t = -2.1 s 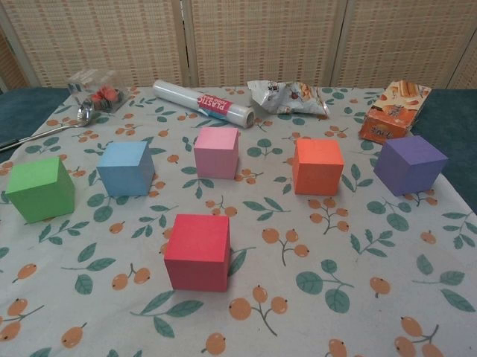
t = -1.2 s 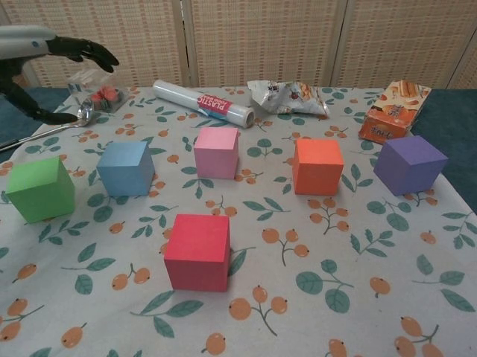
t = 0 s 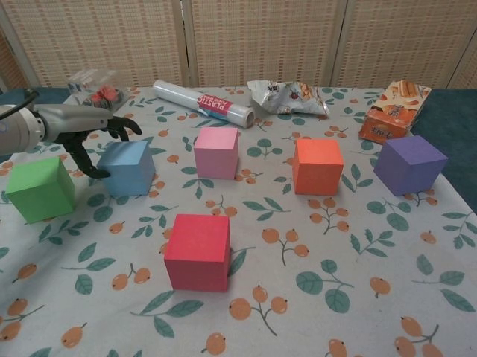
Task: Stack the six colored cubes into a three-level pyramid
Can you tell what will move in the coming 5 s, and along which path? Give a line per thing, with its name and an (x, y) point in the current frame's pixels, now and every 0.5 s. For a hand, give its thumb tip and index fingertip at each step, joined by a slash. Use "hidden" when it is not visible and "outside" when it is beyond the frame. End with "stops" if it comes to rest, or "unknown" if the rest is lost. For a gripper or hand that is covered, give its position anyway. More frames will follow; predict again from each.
light blue cube: (127, 168) (155, 146) (173, 147) (176, 151) stops
left robot hand: (109, 175)/(141, 133) (139, 152)/(162, 118) (160, 152)/(180, 121) (164, 156)/(184, 125) (169, 156)/(189, 125) (170, 157)/(190, 126) (169, 160)/(195, 123) (153, 147)/(183, 102) (89, 110)/(122, 52) (61, 122)/(99, 57) (56, 127)/(96, 60)
right robot hand: outside outside outside outside outside outside outside outside (450, 112)/(418, 59) (340, 163)/(320, 118) (326, 175)/(313, 136)

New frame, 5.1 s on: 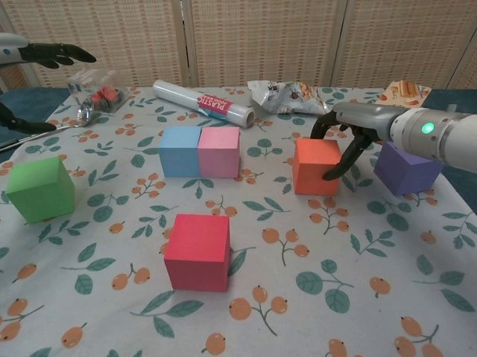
orange cube: (317, 167) (299, 133) (265, 140) (261, 148) (259, 151) stops
left robot hand: (55, 128)/(95, 61) (54, 124)/(95, 56) (48, 124)/(90, 54) (45, 128)/(87, 57) (44, 131)/(86, 60) (43, 132)/(86, 61) (42, 133)/(85, 62) (42, 132)/(85, 60) (34, 145)/(76, 78) (23, 172)/(65, 112) (25, 192)/(59, 135)
right robot hand: (323, 177)/(312, 139) (303, 141)/(294, 106) (269, 146)/(261, 114) (265, 154)/(257, 123) (263, 158)/(255, 125) (261, 159)/(254, 126) (259, 160)/(251, 126) (262, 159)/(246, 114) (323, 124)/(302, 66) (431, 86)/(411, 23) outside

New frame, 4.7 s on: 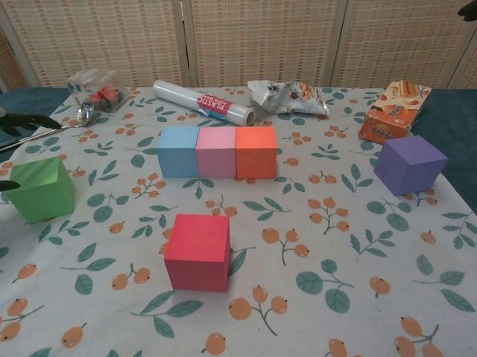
green cube: (41, 190) (41, 190) (46, 186) (128, 129) (188, 107) (192, 111) (193, 116) stops
left robot hand: (19, 185)/(60, 127) (28, 196)/(59, 140) (36, 190)/(56, 154) (115, 131)/(142, 96) (176, 109)/(206, 76) (182, 112)/(208, 83) (185, 116)/(209, 88) (185, 119)/(208, 91) (183, 121)/(208, 91) (181, 125)/(211, 89) (182, 130)/(215, 86)

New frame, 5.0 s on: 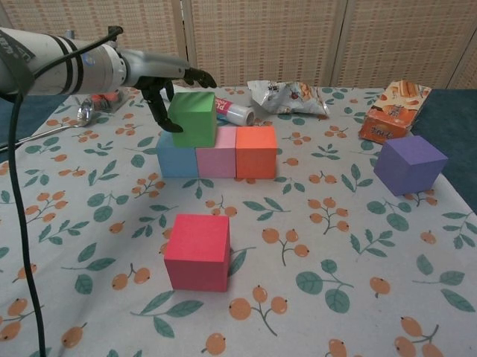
purple cube: (410, 165) (410, 165) (410, 165) (408, 161) (401, 142) (350, 106) (285, 94) (268, 101) (255, 107) (248, 113) (243, 115)
left robot hand: (182, 130)/(215, 86) (142, 95)/(175, 39) (62, 100)/(94, 45) (46, 110)/(78, 54) (40, 109)/(71, 50) (31, 120)/(66, 58) (19, 115)/(56, 48) (17, 115)/(52, 48) (14, 116)/(48, 49) (11, 118)/(45, 51) (9, 119)/(42, 52)
right robot hand: outside outside (439, 163)/(407, 105) (420, 171)/(393, 124) (410, 154)/(395, 113) (357, 115)/(345, 73) (284, 102)/(280, 63) (266, 109)/(265, 72) (252, 115)/(253, 79) (245, 120)/(247, 85) (241, 123)/(242, 87)

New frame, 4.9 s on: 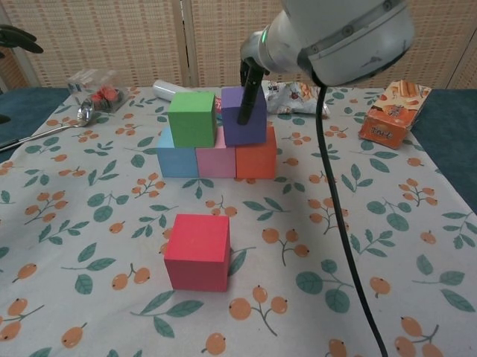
left robot hand: (9, 119)/(42, 51) (8, 120)/(41, 53) (7, 121)/(39, 54) (6, 122)/(39, 55) (7, 122)/(40, 55) (12, 123)/(45, 55) (23, 126)/(59, 61) (40, 144)/(81, 86) (78, 196)/(132, 136) (143, 258)/(211, 190) (174, 273)/(230, 205)
right robot hand: (241, 123)/(243, 87) (237, 122)/(239, 87) (234, 123)/(236, 87) (234, 125)/(235, 87) (233, 127)/(234, 84) (234, 127)/(231, 76) (247, 120)/(242, 67) (302, 102)/(290, 44) (387, 98)/(367, 32) (447, 112)/(426, 44) (458, 126)/(435, 60)

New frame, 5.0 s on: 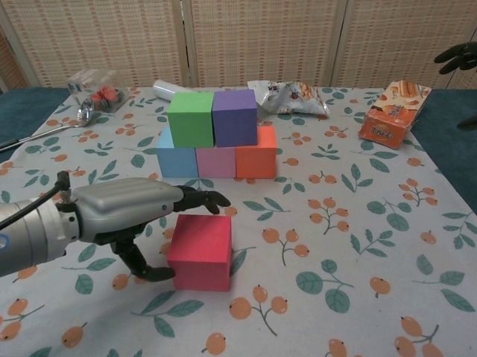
red cube: (200, 253) (194, 188) (189, 117) (190, 44) (202, 69) (203, 78) (203, 79) (206, 77) (208, 78) stops
left robot hand: (174, 273)/(230, 205) (167, 207)/(212, 143) (162, 132)/(195, 76) (167, 52)/(188, 8) (182, 75)/(211, 37) (183, 82)/(214, 46) (183, 83)/(213, 49) (186, 80)/(217, 46) (189, 82)/(220, 47) (189, 83)/(221, 48) (188, 87)/(222, 49)
right robot hand: (458, 126)/(435, 60) (469, 114)/(455, 46) (476, 104)/(471, 35) outside outside outside outside outside outside outside outside

